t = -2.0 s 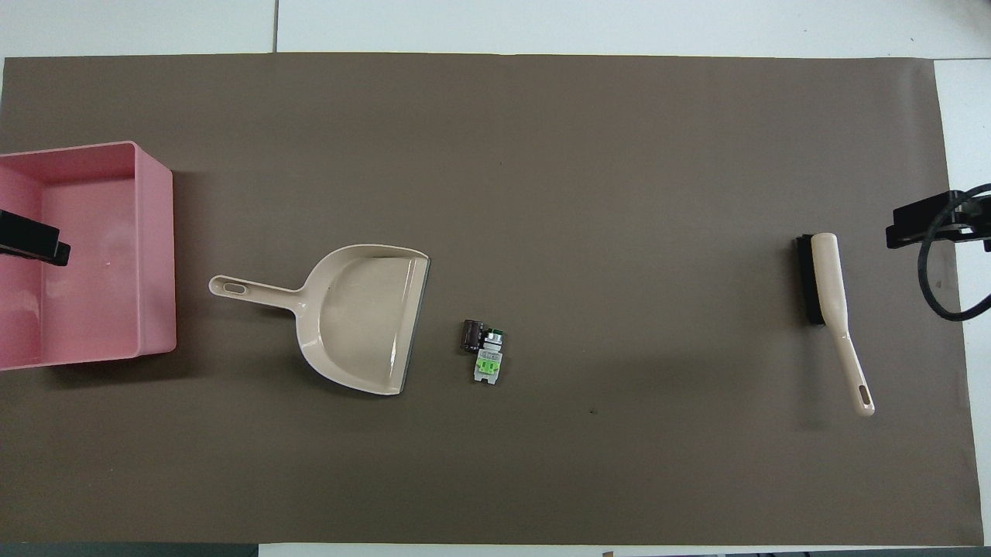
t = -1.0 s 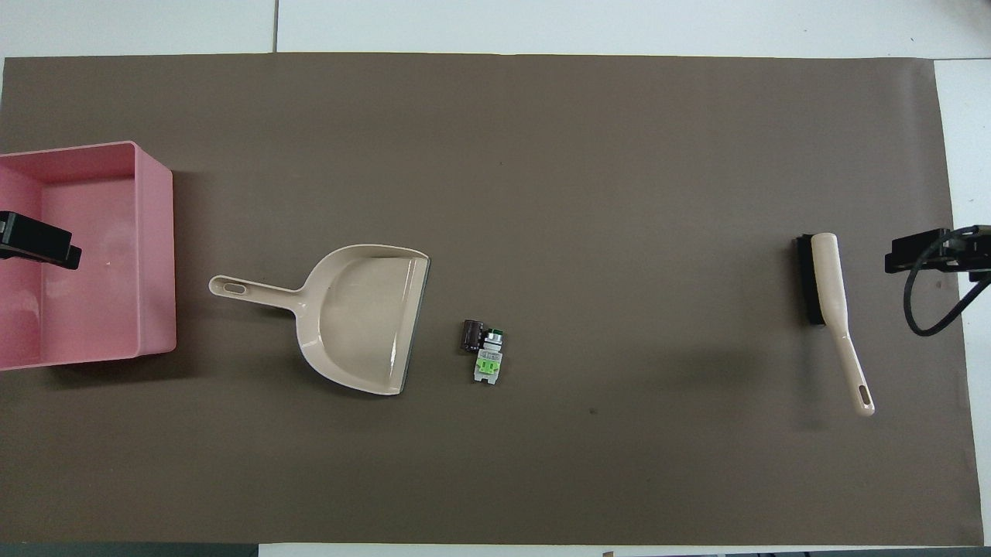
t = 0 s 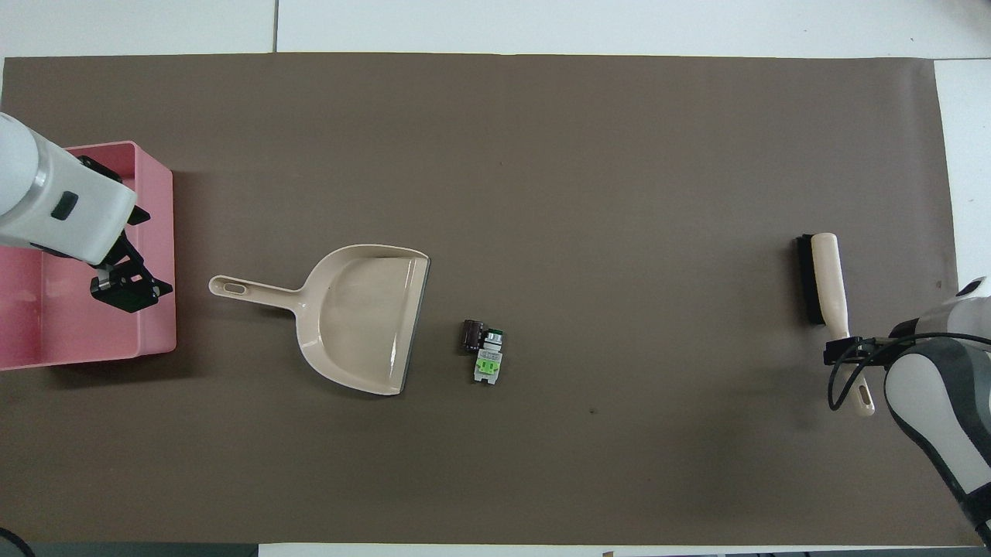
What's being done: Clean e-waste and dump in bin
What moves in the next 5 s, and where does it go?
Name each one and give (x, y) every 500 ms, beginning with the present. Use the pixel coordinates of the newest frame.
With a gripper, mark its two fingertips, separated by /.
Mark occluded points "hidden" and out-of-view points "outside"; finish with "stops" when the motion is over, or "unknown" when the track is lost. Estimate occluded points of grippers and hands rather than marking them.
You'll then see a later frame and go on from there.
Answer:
beige dustpan: (341, 316) (341, 316) (341, 316) (341, 316) (341, 309) (339, 304) (349, 322) (362, 328) (364, 330) (365, 326) (359, 316)
beige hand brush with black bristles: (833, 314) (834, 315) (842, 318) (804, 308) (683, 339) (589, 385) (536, 401) (486, 407) (421, 398) (414, 395) (485, 378)
small black capacitor: (472, 334) (472, 334) (472, 334) (472, 334) (472, 334) (472, 334) (469, 333) (455, 327) hidden (379, 274) (374, 266)
green and grey push-button switch: (489, 357) (489, 357) (489, 357) (489, 357) (489, 357) (489, 357) (485, 357) (462, 357) hidden hidden hidden
robot's left gripper: (156, 285)/(135, 218) (217, 301)/(210, 240) (244, 317)/(240, 261) (277, 326)/(274, 275) (282, 314)/(281, 290) (270, 309)/(269, 289) (290, 328)/(291, 308) (301, 328)/(303, 308) (301, 328)/(303, 308) (301, 326)/(303, 307) (304, 316)/(305, 297)
robot's right gripper: (888, 361)/(831, 356) (872, 361)/(835, 358) (857, 366)/(841, 365) (814, 357)/(796, 357) (688, 395)/(669, 394) (590, 438)/(573, 435) (544, 448)/(527, 446) (490, 461)/(473, 459) (408, 444)/(392, 443) (400, 448)/(383, 448) (479, 447)/(461, 444)

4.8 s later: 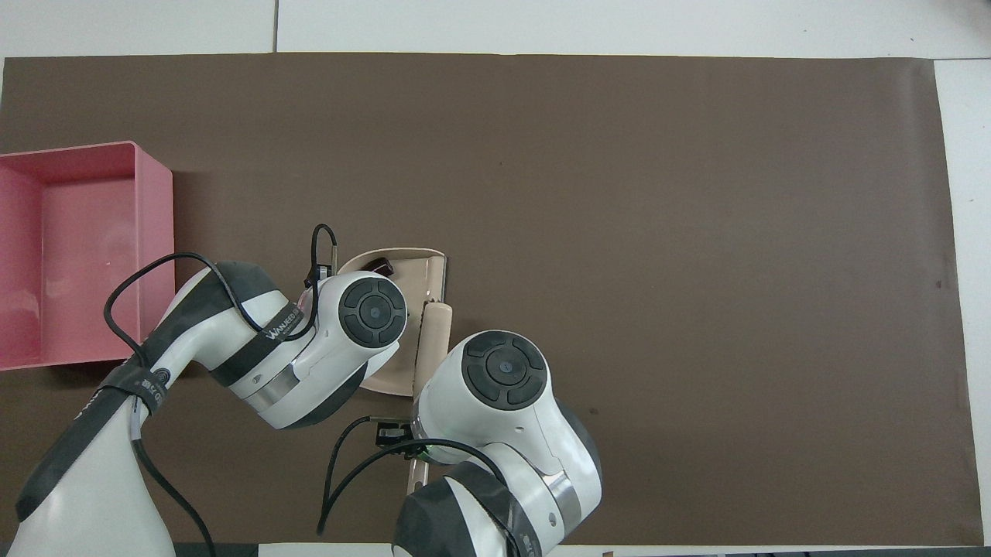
beige dustpan: (365, 320) (341, 308) (192, 264) (60, 242) (3, 250) (9, 258) (12, 272) (31, 277) (128, 283) (261, 298) (338, 313)
beige hand brush with black bristles: (427, 396) (594, 346) (743, 317) (838, 302) (840, 308) stops
small black capacitor: (379, 269) (359, 260) (213, 215) (75, 190) (2, 202) (0, 212) (122, 337) (126, 336) hidden hidden hidden
green and grey push-button switch: hidden (366, 316) (219, 277) (80, 256) (8, 261) hidden (129, 263) hidden hidden hidden (130, 255)
robot's left gripper: (303, 317)/(305, 298) (285, 308)/(287, 288) (135, 267)/(137, 244) outside outside outside outside outside (2, 283)/(4, 258) (186, 293)/(189, 272) (291, 317)/(292, 298)
robot's right gripper: (435, 453)/(417, 451) (611, 400)/(592, 398) (815, 361)/(795, 361) (868, 355)/(850, 356) (856, 354)/(839, 355) (874, 354)/(838, 357) (926, 269)/(856, 278) outside/(908, 228) outside/(909, 236) (977, 244)/(886, 238) (985, 245)/(895, 238)

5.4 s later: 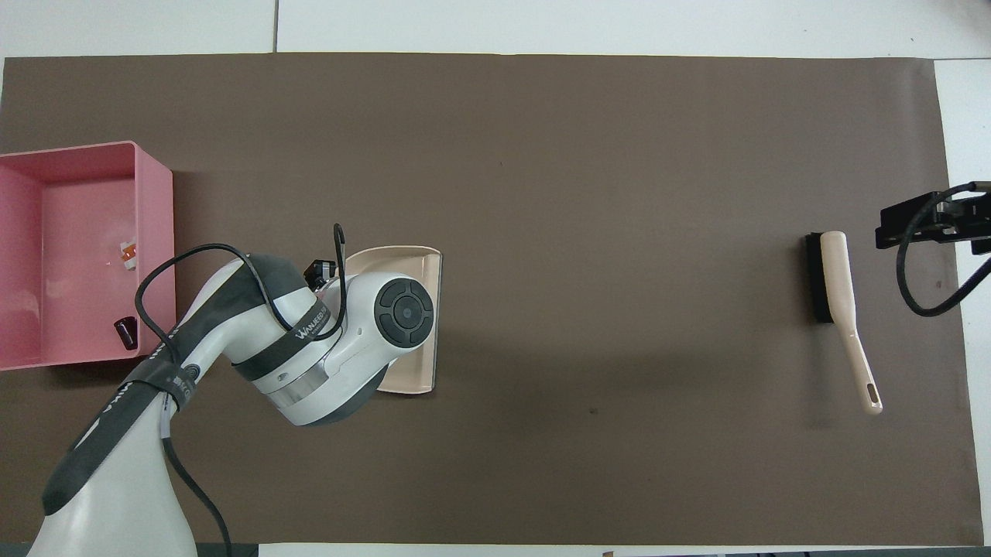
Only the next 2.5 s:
robot's left gripper: (298, 320)/(299, 291) (213, 339)/(163, 295) (122, 296)/(49, 288) (21, 242)/outside (29, 244)/outside (40, 245)/outside

